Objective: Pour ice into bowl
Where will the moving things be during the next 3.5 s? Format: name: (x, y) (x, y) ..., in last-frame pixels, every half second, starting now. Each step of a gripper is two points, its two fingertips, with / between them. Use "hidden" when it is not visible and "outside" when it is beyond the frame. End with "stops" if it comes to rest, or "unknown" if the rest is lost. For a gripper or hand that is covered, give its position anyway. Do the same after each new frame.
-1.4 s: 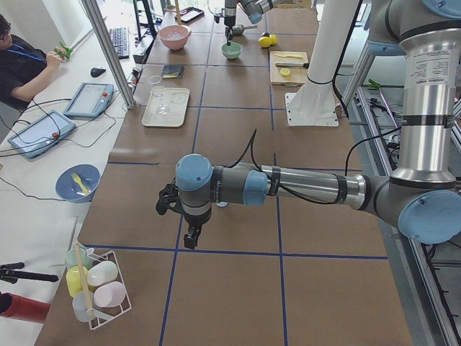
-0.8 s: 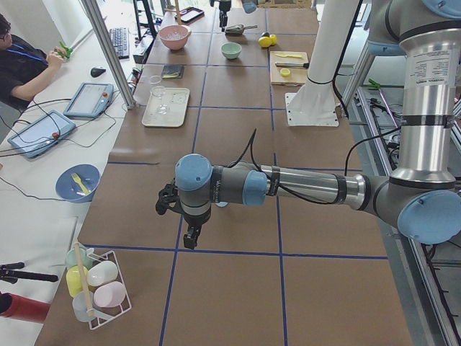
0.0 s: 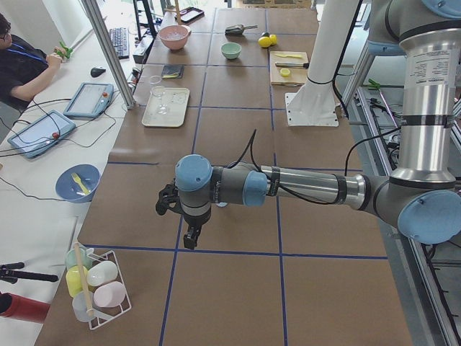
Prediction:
robot's left gripper: (194, 244)/(204, 219) (195, 246)/(205, 221) (196, 246)/(205, 221) (200, 250)/(209, 225) stops

